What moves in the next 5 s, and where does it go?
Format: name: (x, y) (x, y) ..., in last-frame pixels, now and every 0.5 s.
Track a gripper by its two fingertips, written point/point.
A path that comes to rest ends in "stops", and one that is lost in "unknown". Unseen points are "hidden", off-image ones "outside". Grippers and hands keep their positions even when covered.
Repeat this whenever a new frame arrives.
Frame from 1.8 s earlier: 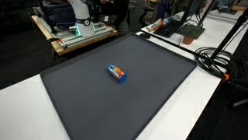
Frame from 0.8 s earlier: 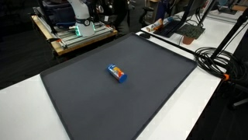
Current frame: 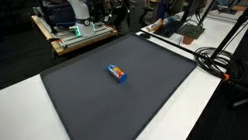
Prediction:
gripper: (114, 21)/(127, 18) (110, 30)/(124, 26) (101, 46)/(115, 42) (97, 51)/(111, 47) (99, 52)/(112, 48) (96, 57)/(109, 53) (102, 61)/(113, 56) (104, 62)/(115, 57) (105, 67)/(116, 62) (106, 72)/(117, 66) (109, 74)/(116, 70)

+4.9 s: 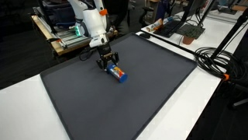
blue and orange snack can: (117, 73) (117, 71) (117, 68) (116, 66) (116, 66) (116, 66) (116, 66) (116, 66) (118, 68) (118, 69) (117, 71)
gripper: (108, 74)/(116, 69) (110, 74)/(116, 70) (110, 71)/(116, 67) (108, 69)/(114, 65) (108, 68)/(114, 65) (108, 68)/(114, 65) (108, 68)/(114, 65) (108, 69)/(114, 65) (110, 70)/(116, 66) (110, 71)/(116, 68) (107, 72)/(117, 66)

